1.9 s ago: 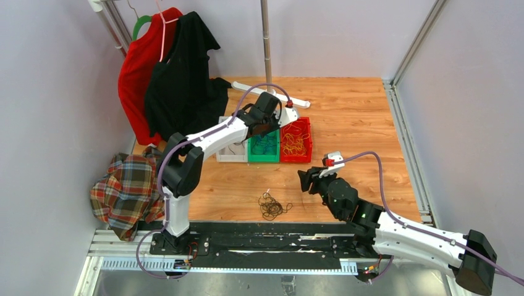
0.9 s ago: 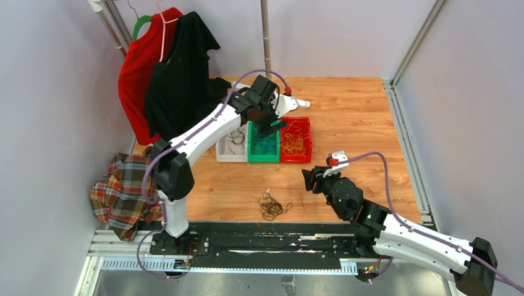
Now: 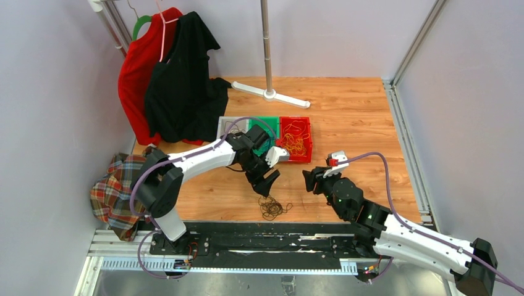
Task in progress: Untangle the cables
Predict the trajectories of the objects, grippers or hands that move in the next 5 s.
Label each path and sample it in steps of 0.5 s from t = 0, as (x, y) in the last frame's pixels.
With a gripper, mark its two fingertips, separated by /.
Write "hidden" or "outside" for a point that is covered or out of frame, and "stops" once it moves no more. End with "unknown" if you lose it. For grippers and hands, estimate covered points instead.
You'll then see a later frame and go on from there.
thin dark brown cable: (272, 207) (272, 207) (272, 207) (272, 207) (272, 205) (268, 185) (266, 182) (269, 182) (269, 185) (266, 180) (282, 171)
thin dark brown cable: (273, 209) (273, 209) (273, 209) (273, 209) (273, 207) (269, 186) (266, 182) (270, 183) (271, 186) (267, 182) (287, 196)
robot's left gripper: (262, 184)/(268, 196) (267, 191)/(269, 195) (268, 188)/(269, 191) (265, 190)/(267, 198) (269, 194)/(269, 194) (269, 175)/(269, 175) (267, 171)/(267, 171) (269, 174)/(269, 174) (273, 178)/(273, 178) (280, 161)/(280, 161) (278, 138)/(278, 138)
robot's right gripper: (304, 170)/(315, 166) (305, 170)/(316, 167) (306, 170)/(317, 167) (304, 172)/(316, 168) (304, 173)/(315, 169) (288, 178)/(304, 170) (270, 174)/(284, 166) (270, 171)/(283, 165) (270, 167)/(281, 162) (270, 170)/(276, 168) (283, 180)/(289, 178)

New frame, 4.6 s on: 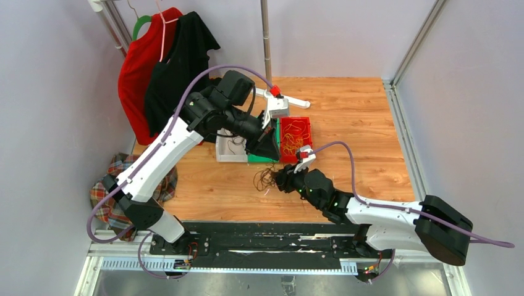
thin dark brown cable: (265, 177) (286, 170) (285, 149) (252, 106) (245, 114) (249, 140) (253, 165) (253, 191) (260, 202) stops
thin dark brown cable: (266, 180) (291, 199) (298, 200) hidden hidden hidden (283, 205) stops
robot's left gripper: (280, 158)/(280, 158) (277, 133)/(277, 133) (264, 98)/(264, 98) (192, 13)/(192, 13) outside (218, 77)/(218, 77) (242, 124)/(242, 124) (229, 166)/(229, 167) (247, 180)/(244, 203) (261, 192)/(256, 214) (265, 200)/(262, 219)
robot's right gripper: (272, 173)/(278, 170) (285, 182)/(292, 179) (290, 184)/(299, 182) (292, 187)/(301, 185) (290, 187)/(301, 183) (266, 174)/(279, 165) (268, 186)/(279, 179) (272, 189)/(281, 183) (277, 191)/(286, 186) (284, 193)/(292, 189) (286, 193)/(294, 189)

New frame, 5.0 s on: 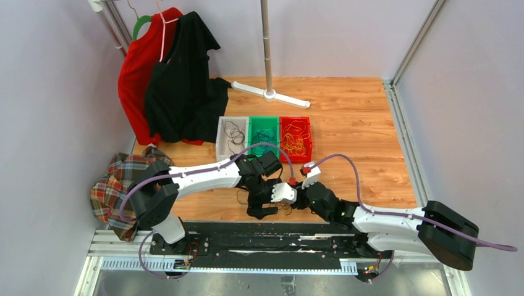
thin dark brown cable: (259, 200) (264, 199) (277, 196) (270, 197) (263, 200) (261, 197) (263, 197) (263, 196) (263, 190) (264, 193) (264, 180)
thin dark brown cable: (285, 206) (285, 204) (284, 198) (276, 200) (273, 205) (269, 201) (270, 203) (271, 203) (270, 194) stops
robot's left gripper: (265, 200)/(262, 219) (264, 205)/(262, 222) (262, 194)/(262, 194) (261, 188)/(261, 188) (259, 185)/(259, 185) (258, 178)/(258, 178) (260, 177)/(260, 177) (260, 173)/(260, 173) (260, 168)/(260, 168) (260, 168)/(260, 168) (261, 155)/(261, 155)
robot's right gripper: (286, 193)/(294, 189) (289, 194)/(296, 191) (291, 193)/(298, 190) (282, 184)/(296, 174) (269, 184)/(280, 173) (276, 182)/(287, 171) (262, 182)/(272, 169) (260, 179)/(269, 168) (265, 183)/(274, 171) (258, 176)/(262, 171) (257, 183)/(258, 181)

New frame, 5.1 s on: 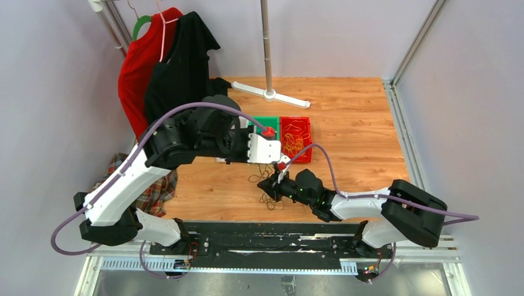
thin dark brown cable: (264, 177) (270, 119) (260, 118) (250, 127) (242, 131) (236, 137) (236, 138) stops
thin dark brown cable: (271, 195) (272, 185) (273, 182) (274, 183) (276, 185) (278, 187) (278, 187) stops
robot's left gripper: (259, 149)/(259, 149) (237, 97)/(237, 97) (236, 87)/(236, 87) (222, 105)/(222, 106) (225, 103)/(225, 103) (224, 114)/(224, 114) (221, 120)/(221, 120) (213, 125)/(213, 125) (231, 133)/(231, 133) (238, 134)/(238, 134) (236, 138)/(238, 140)
robot's right gripper: (257, 184)/(258, 183) (266, 195)/(266, 195) (267, 195)/(268, 194) (271, 184)/(272, 183) (275, 186)/(276, 184) (278, 185)/(279, 184) (280, 186)/(281, 185) (280, 187)/(282, 186) (281, 188)/(282, 187) (286, 188)/(287, 187) (286, 189)/(287, 188)

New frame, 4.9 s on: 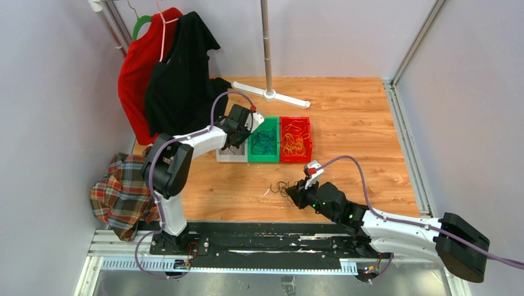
thin dark brown cable: (282, 189) (282, 189) (282, 189) (283, 191) (281, 194) (282, 195) (282, 195) (277, 188) (274, 179) (275, 163) (269, 145)
robot's left gripper: (236, 138)/(236, 138) (236, 123)/(246, 132) (234, 129)/(242, 140) (264, 171)/(266, 184) (276, 169)/(279, 181) (281, 181)/(281, 195) (273, 184)/(274, 188) (272, 178)/(272, 179) (270, 170)/(270, 170) (275, 139)/(275, 139) (252, 93)/(252, 93)
robot's right gripper: (286, 189)/(287, 188) (285, 189)/(287, 188) (286, 189)/(287, 188) (283, 185)/(287, 183) (290, 185)/(294, 182) (300, 186)/(306, 184) (299, 188)/(306, 185) (290, 185)/(298, 180) (270, 176)/(278, 168) (261, 175)/(265, 172) (265, 185)/(268, 182)

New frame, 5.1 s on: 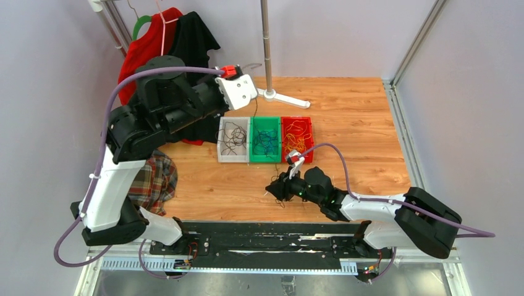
thin dark brown cable: (267, 141) (227, 86) (233, 123) (234, 136) (235, 140) stops
robot's left gripper: (242, 80)/(242, 80) (216, 41)/(216, 41) (210, 66)/(210, 66) (219, 94)/(219, 94) (227, 125)/(227, 125) (232, 141)/(232, 141) (232, 134)/(235, 140) (227, 103)/(239, 122) (194, 158)/(213, 166) (187, 146)/(208, 151) (185, 151)/(206, 154)
robot's right gripper: (266, 187)/(270, 184) (269, 193)/(276, 188) (275, 188)/(283, 182) (285, 186)/(293, 180) (287, 187)/(298, 182) (289, 182)/(301, 177) (292, 181)/(304, 177) (298, 166)/(315, 163) (356, 150)/(375, 156) (368, 159)/(386, 168) (359, 153)/(378, 158)

